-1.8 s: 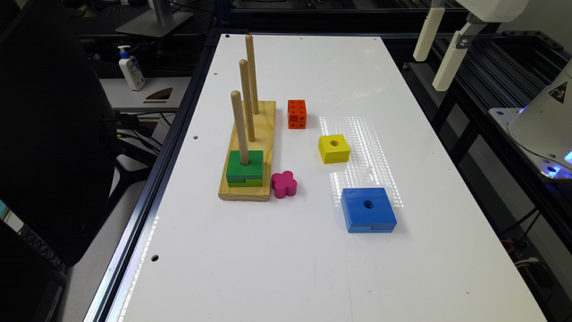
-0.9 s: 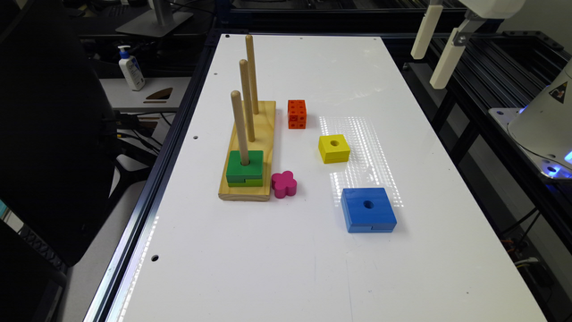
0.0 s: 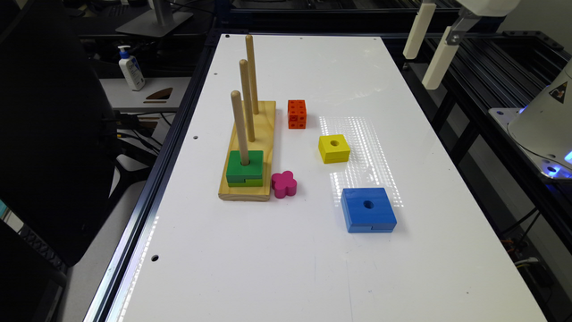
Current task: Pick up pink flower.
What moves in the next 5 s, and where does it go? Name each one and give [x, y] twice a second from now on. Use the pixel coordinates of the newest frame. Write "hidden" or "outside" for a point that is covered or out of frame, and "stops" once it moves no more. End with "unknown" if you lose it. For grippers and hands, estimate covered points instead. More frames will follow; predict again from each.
gripper: [416, 65] [401, 73] [390, 76] [380, 77] [364, 88] [354, 91] [322, 97] [314, 96] [301, 96] [296, 112] [293, 125]

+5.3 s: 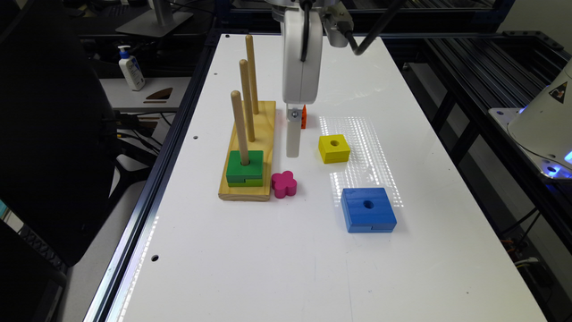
pink flower block: [284, 184] [284, 184] [284, 184] [284, 184] [284, 184] [285, 185] [285, 185] [285, 184] [285, 173] [286, 155] [287, 137]
gripper: [292, 130] [290, 142] [288, 144] [285, 163] [284, 172] [284, 181] [281, 183] [281, 182] [280, 167] [280, 152] [282, 139]

